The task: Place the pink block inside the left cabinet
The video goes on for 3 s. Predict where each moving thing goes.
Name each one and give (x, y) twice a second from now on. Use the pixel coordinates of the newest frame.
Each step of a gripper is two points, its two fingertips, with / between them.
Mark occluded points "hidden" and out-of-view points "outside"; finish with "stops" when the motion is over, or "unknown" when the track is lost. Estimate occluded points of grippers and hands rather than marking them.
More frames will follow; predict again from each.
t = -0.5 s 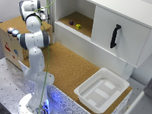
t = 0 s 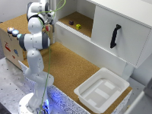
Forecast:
pink block: (49, 29) (60, 31) (71, 32) (78, 33) (81, 32) (83, 31) (83, 30)
gripper: (49, 26)/(46, 25) (59, 28)/(57, 27) (71, 30)/(69, 28) (78, 31)/(76, 29) (82, 30)/(80, 28) (84, 29)/(82, 27) (83, 28)/(81, 26)

